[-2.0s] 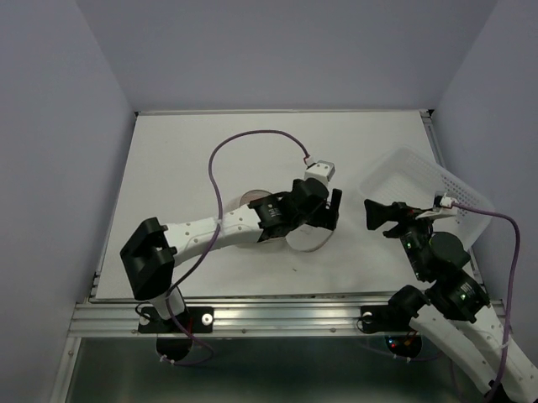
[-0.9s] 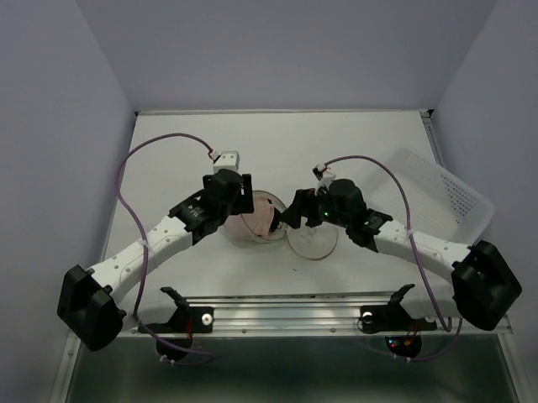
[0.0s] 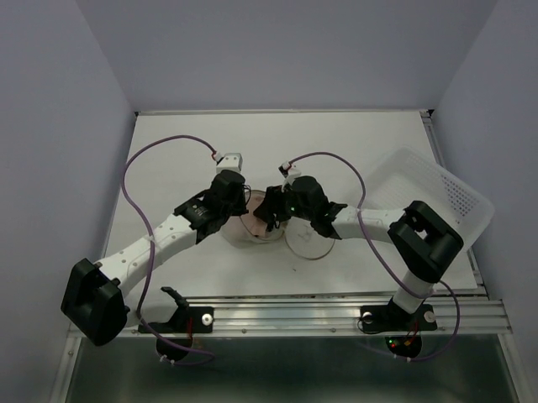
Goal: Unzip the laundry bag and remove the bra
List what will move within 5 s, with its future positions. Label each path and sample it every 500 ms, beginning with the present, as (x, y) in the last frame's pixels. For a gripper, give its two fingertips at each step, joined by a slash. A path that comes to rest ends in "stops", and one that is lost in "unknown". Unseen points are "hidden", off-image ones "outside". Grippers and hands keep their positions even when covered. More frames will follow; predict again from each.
pink bra: (251, 219) (250, 221) (252, 220) (256, 217) (264, 208) (273, 199) (351, 147) (399, 144) (414, 164) (399, 179) (394, 195)
robot's right gripper: (254, 213)/(265, 209) (249, 213)/(259, 209) (246, 209)/(254, 206) (252, 213)/(252, 213) (278, 193)/(278, 193) (284, 187)/(284, 187) (362, 136)/(362, 136) (420, 144)/(420, 144) (428, 167)/(428, 167) (411, 174)/(411, 174) (402, 192)/(409, 201)

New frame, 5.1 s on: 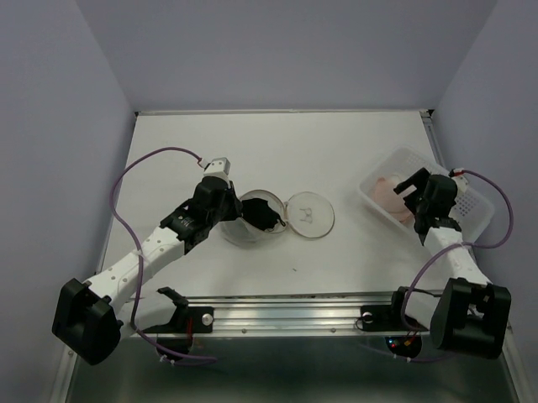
white mesh laundry bag: (275, 217) (275, 217) (274, 220) (272, 222) (269, 221) (269, 219) (268, 213) (261, 238) stops
black bra: (259, 214) (259, 214) (258, 216) (256, 218) (256, 218) (256, 216) (264, 221) (269, 234) (332, 173) (431, 166) (435, 194)
robot's right gripper: (402, 184)/(419, 203) (389, 141)/(408, 153) (271, 207)/(289, 203) (260, 226)/(277, 221) (249, 225)/(264, 218) (257, 218)/(257, 218) (273, 217)/(273, 217) (284, 230)/(284, 230) (345, 172)/(345, 172) (437, 169)/(437, 169) (445, 199)/(445, 199)

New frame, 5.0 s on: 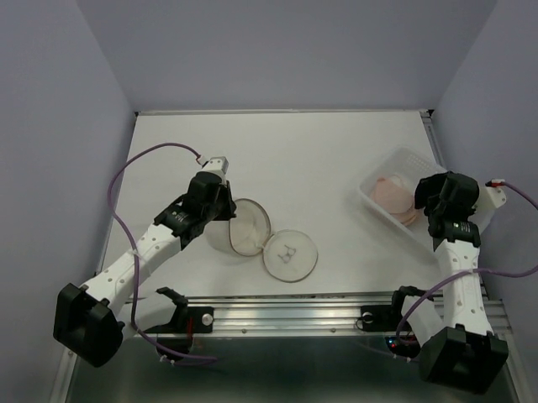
white mesh laundry bag: (263, 239) (263, 239) (264, 239) (264, 239) (265, 240) (266, 240) (267, 239) (271, 236) (290, 220) (276, 227) (259, 234)
black bra: (435, 194) (436, 216) (438, 223) stops
robot's left gripper: (236, 206)/(236, 206) (235, 205)/(235, 205) (236, 205)/(236, 205) (237, 205)/(237, 205) (239, 207)/(239, 207) (241, 206)/(241, 206) (241, 206)/(241, 206) (243, 207)/(243, 207) (270, 221)/(270, 221) (270, 232)/(270, 232) (256, 235)/(256, 235)
robot's right gripper: (445, 199)/(445, 199) (439, 212)/(443, 219) (452, 184)/(464, 211) (390, 156)/(409, 170) (305, 234)/(324, 233) (319, 247)/(330, 248) (314, 251)/(319, 252) (326, 240)/(326, 240) (329, 186)/(329, 186) (291, 193)/(291, 193) (259, 212)/(259, 212)

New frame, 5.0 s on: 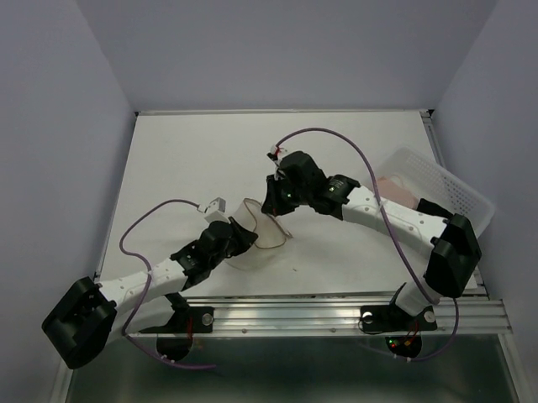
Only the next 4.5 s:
white mesh laundry bag: (259, 233) (257, 236) (255, 234) (256, 227) (260, 223) stops
robot's left gripper: (256, 234)/(256, 234) (241, 242)/(252, 236) (224, 241)/(235, 233) (211, 225)/(229, 215) (186, 192)/(207, 181) (152, 190)/(179, 177) (125, 206)/(156, 193) (118, 223)/(149, 210) stops
robot's right gripper: (261, 210)/(261, 210) (243, 231)/(243, 231) (241, 241)/(242, 241) (238, 241)/(254, 233) (272, 186)/(296, 180) (375, 152)/(407, 158) (420, 183)/(453, 186) (437, 202)/(471, 200) stops

